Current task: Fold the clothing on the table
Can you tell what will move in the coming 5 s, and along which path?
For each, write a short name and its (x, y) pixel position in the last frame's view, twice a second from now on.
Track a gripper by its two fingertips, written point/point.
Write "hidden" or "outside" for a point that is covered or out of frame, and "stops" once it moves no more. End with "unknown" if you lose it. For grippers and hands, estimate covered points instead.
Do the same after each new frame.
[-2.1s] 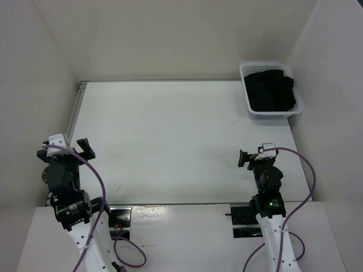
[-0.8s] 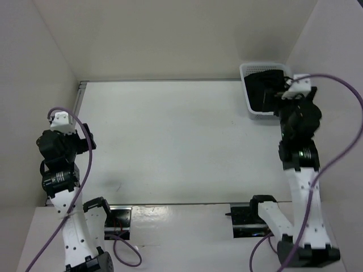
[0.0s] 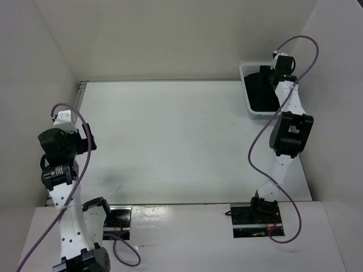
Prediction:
black pleated skirt: (269, 91) (269, 91) (268, 91) (257, 77) (229, 93) (207, 153) (207, 153) (207, 153) (207, 153) (206, 152) (196, 129)
robot's right gripper: (260, 84)/(278, 85) (259, 96)/(267, 96) (265, 92)/(265, 92) (258, 55)/(258, 55) (226, 60)/(230, 57) (201, 139)/(213, 124) (186, 144)/(195, 128) (173, 134)/(178, 118) (169, 136)/(172, 122) (169, 130)/(169, 130) (185, 83)/(185, 83)

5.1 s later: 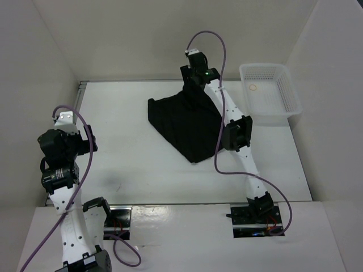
black pleated skirt: (193, 121) (191, 120) (189, 118) (188, 117) (189, 118) (189, 120) (191, 131) (192, 150) stops
robot's left gripper: (71, 139)/(94, 136) (71, 139)/(94, 136) (71, 139)/(94, 136) (71, 139)/(94, 137) (71, 139)/(94, 137) (71, 140)/(94, 137) (72, 140)/(95, 137) (74, 139)/(97, 137) (109, 124)/(128, 127) (136, 123)/(151, 124) (145, 131)/(156, 132)
robot's right gripper: (187, 84)/(200, 80) (175, 100)/(187, 94) (182, 118)/(195, 112) (187, 102)/(203, 95) (181, 115)/(196, 109) (180, 95)/(194, 91) (187, 114)/(201, 111) (183, 132)/(197, 127) (186, 119)/(201, 115) (204, 109)/(220, 107) (205, 109)/(221, 107)

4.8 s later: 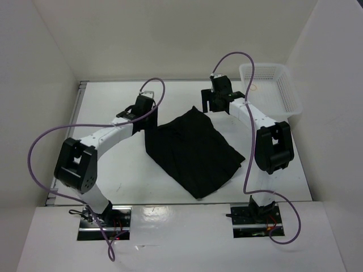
black pleated skirt: (192, 152) (192, 152) (192, 152) (191, 152) (189, 152) (189, 152) (189, 152) (189, 153) (177, 125) (168, 115) (171, 158)
robot's left gripper: (142, 124)/(155, 125) (145, 132)/(154, 132) (149, 131)/(150, 131) (148, 125)/(148, 125) (146, 124)/(146, 124) (147, 126)/(147, 126) (147, 126)/(147, 126) (148, 129)/(148, 129) (131, 105)/(131, 105) (116, 100)/(116, 100) (115, 123)/(115, 123)
robot's right gripper: (205, 109)/(221, 107) (205, 109)/(220, 108) (204, 109)/(220, 108) (197, 105)/(211, 101) (194, 112)/(204, 107) (190, 110)/(198, 106) (189, 110)/(195, 107) (188, 111)/(188, 111) (196, 96)/(196, 96) (215, 84)/(215, 84) (215, 110)/(215, 110)

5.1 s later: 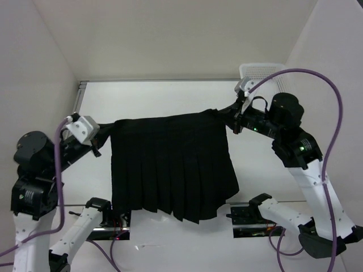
black pleated skirt: (172, 164) (177, 168) (178, 155) stops
robot's left gripper: (118, 122)/(118, 122) (139, 130)/(139, 130) (133, 111)/(147, 117) (115, 93)/(134, 97) (132, 131)/(147, 138) (141, 141)/(153, 147) (140, 149)/(153, 155) (135, 144)/(149, 150) (137, 122)/(150, 128) (134, 113)/(143, 115) (138, 121)/(145, 122)
robot's right gripper: (214, 111)/(214, 111) (205, 121)/(205, 121) (201, 109)/(204, 107) (209, 94)/(225, 89) (219, 129)/(237, 121) (226, 134)/(244, 126) (227, 133)/(246, 126) (227, 133)/(246, 126) (223, 122)/(235, 117) (220, 124)/(229, 118) (219, 124)/(228, 118)

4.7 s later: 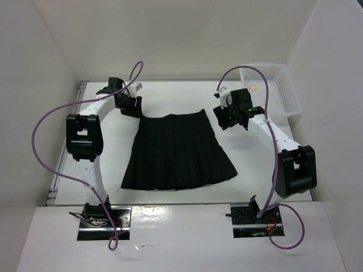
black pleated skirt: (176, 154) (176, 154) (176, 155) (176, 155) (176, 155) (179, 157) (180, 158) (180, 158) (178, 141) (180, 137) (181, 142)
robot's left gripper: (136, 115)/(143, 117) (138, 119)/(145, 121) (141, 120)/(144, 121) (141, 122)/(143, 122) (141, 123)/(143, 124) (144, 124)/(146, 124) (145, 124)/(147, 124) (146, 124)/(148, 124) (149, 100)/(150, 101) (147, 98)/(149, 99) (139, 110)/(140, 112)
robot's right gripper: (220, 124)/(229, 119) (219, 125)/(228, 119) (218, 126)/(226, 121) (211, 112)/(219, 108) (203, 110)/(210, 106) (200, 113)/(207, 110) (203, 117)/(209, 114) (204, 116)/(207, 115) (208, 104)/(208, 104) (215, 97)/(215, 97) (217, 109)/(217, 109)

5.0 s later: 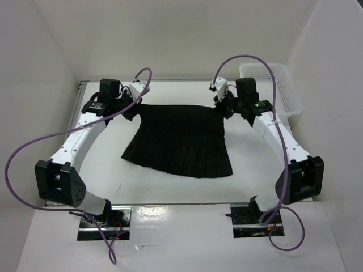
black pleated skirt: (181, 142) (179, 160) (193, 168) (194, 168) (194, 168) (194, 168) (198, 171) (199, 172) (199, 172) (199, 172) (194, 163)
robot's left gripper: (139, 110)/(140, 112) (135, 130)/(137, 131) (127, 132)/(128, 134) (124, 136)/(127, 140) (111, 125)/(121, 131) (115, 131)/(125, 137) (116, 132)/(126, 138) (115, 132)/(127, 138) (110, 131)/(123, 136) stops
robot's right gripper: (217, 109)/(217, 109) (209, 144)/(209, 144) (214, 155)/(214, 155) (213, 177)/(211, 162) (205, 172)/(202, 154) (210, 180)/(209, 166) (222, 187)/(223, 172) (210, 171)/(213, 153) (196, 166)/(203, 152) (198, 171)/(205, 157) (196, 172)/(203, 157)

